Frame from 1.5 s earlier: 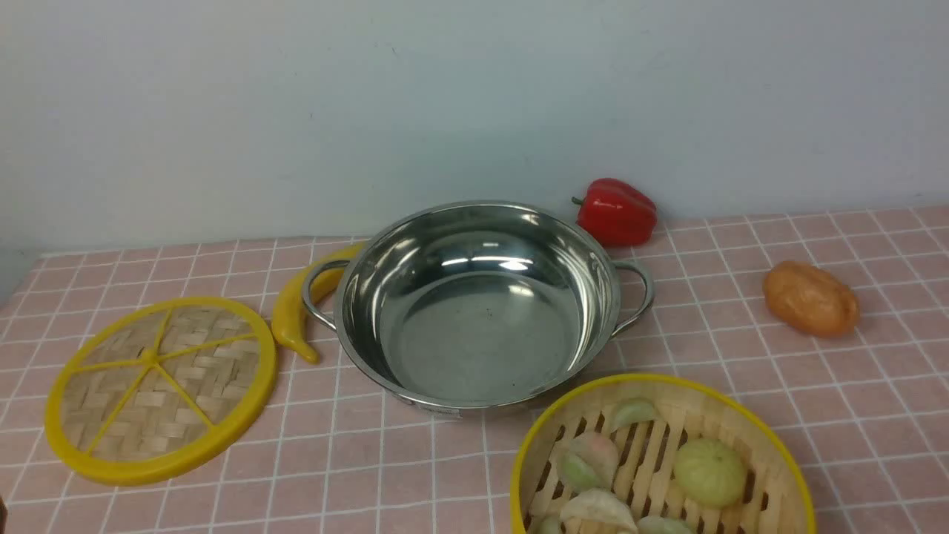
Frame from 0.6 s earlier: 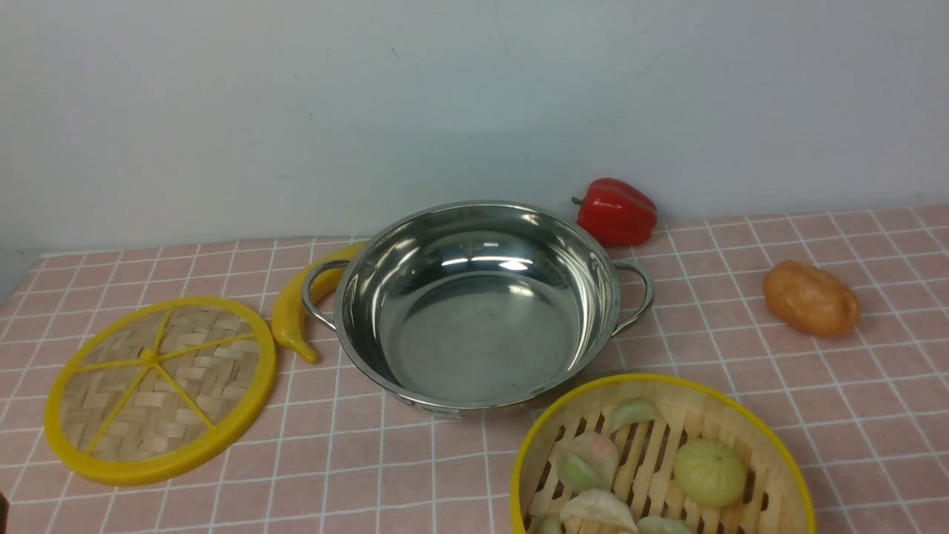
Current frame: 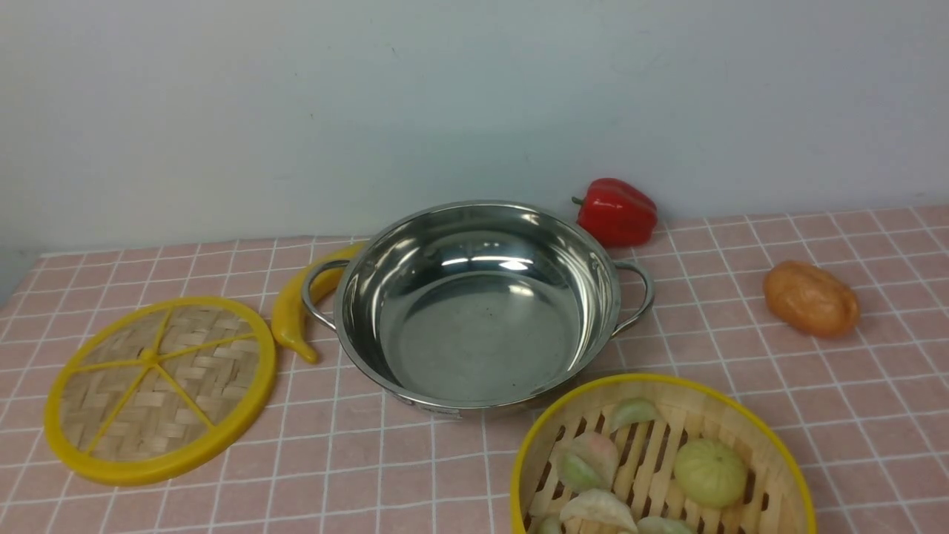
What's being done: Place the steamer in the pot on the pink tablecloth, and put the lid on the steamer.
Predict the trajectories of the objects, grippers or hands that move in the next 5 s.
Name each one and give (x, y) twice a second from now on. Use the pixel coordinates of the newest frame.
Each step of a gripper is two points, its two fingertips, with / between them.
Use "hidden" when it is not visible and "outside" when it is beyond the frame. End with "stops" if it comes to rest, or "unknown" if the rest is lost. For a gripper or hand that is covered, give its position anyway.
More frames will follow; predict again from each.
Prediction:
yellow-rimmed bamboo steamer with dumplings: (663, 498) (663, 498) (663, 498) (663, 498) (663, 498) (663, 498) (659, 499) (655, 500) (660, 485) (675, 428) (576, 311)
robot's left gripper: outside outside outside/(21, 508) outside outside/(92, 533) stops
robot's right gripper: outside outside outside (765, 469)/(784, 465) (836, 441)/(862, 434) (798, 453)/(825, 445) (789, 451)/(818, 443) (773, 442)/(804, 434) (774, 468)/(785, 464) (849, 402)/(861, 396) (685, 220)/(696, 216)

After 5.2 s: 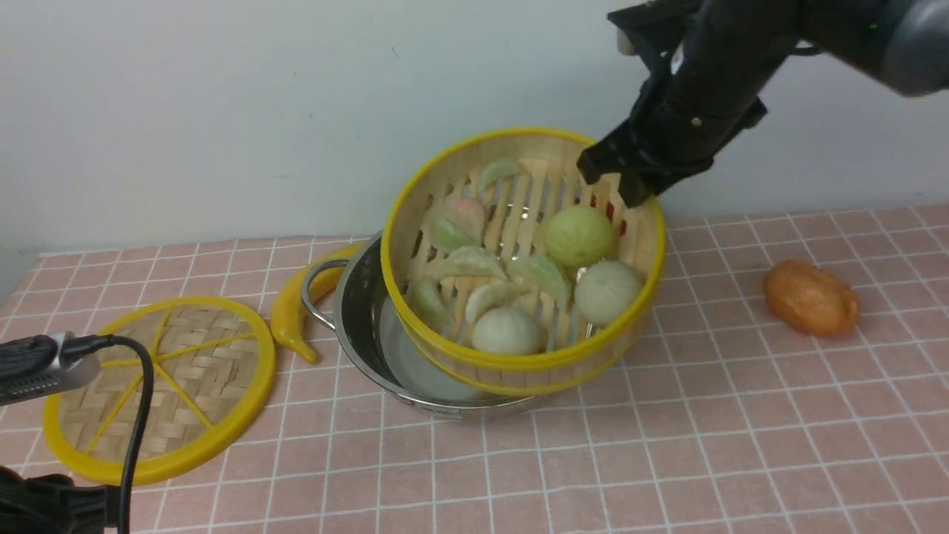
yellow-rimmed bamboo steamer with dumplings: (523, 261) (485, 283) (471, 297) stops
yellow-rimmed woven bamboo lid: (160, 389) (160, 389) (160, 389) (160, 389) (160, 389) (160, 389) (160, 389) (160, 389) (110, 348) (277, 272) (440, 264)
robot's left gripper: outside/(92, 533) outside/(92, 532) (50, 521)/(93, 512) (70, 414)/(110, 405) (72, 272)/(109, 265) (126, 339)/(158, 335) (128, 338)/(158, 335) (138, 357)/(167, 354) (120, 357)/(137, 356) (242, 179)/(260, 179) (461, 227)/(477, 233)
robot's right gripper: (634, 195)/(644, 191) (560, 215)/(568, 213) (561, 260)/(569, 258) (540, 256)/(582, 250) (639, 29)/(708, 20) (909, 175)/outside outside outside stops

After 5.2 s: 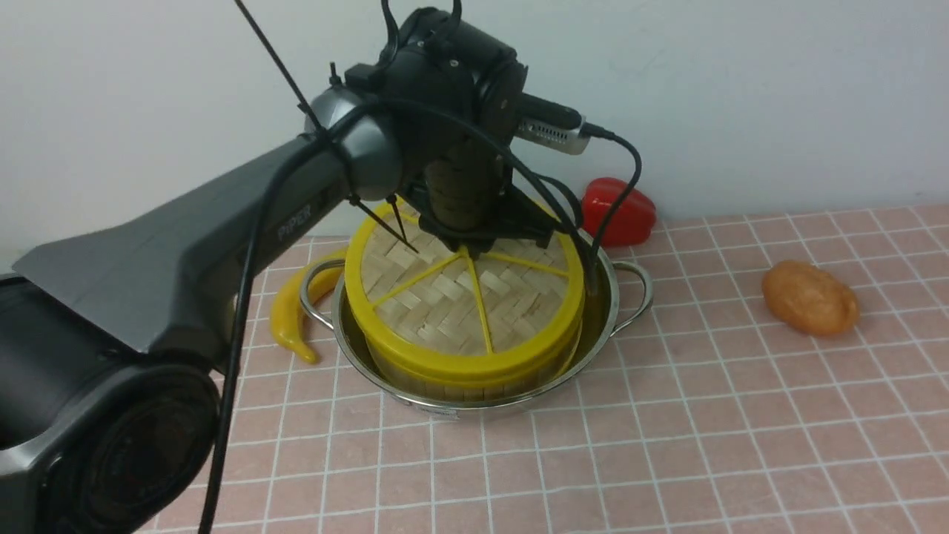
robot's left gripper: (463, 242)/(478, 248) (473, 249)/(487, 254) (469, 248)/(484, 253) (467, 251)/(482, 256) (465, 245)/(488, 254) (436, 37)/(519, 63) outside (28, 481)/(28, 481) outside outside outside

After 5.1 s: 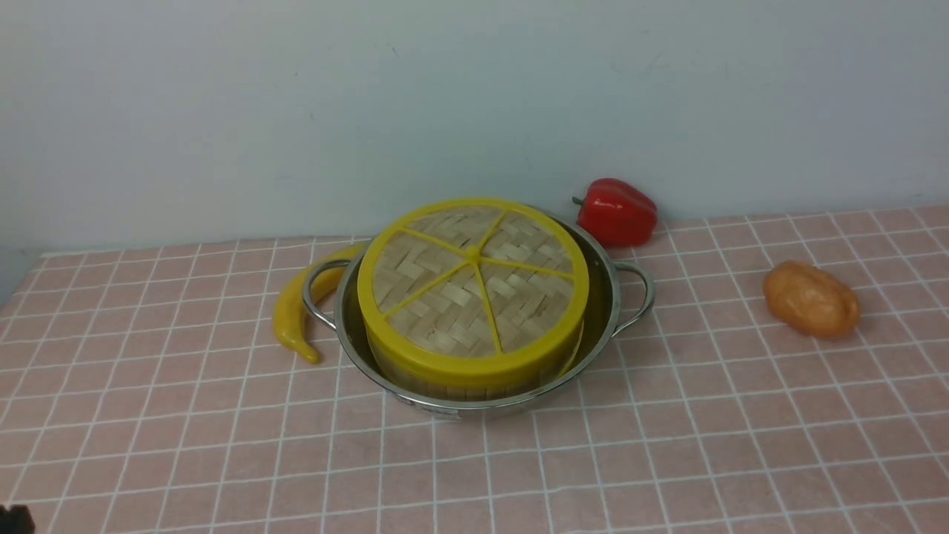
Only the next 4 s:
robot's left gripper: (5, 521)/(18, 521) outside outside outside outside stops

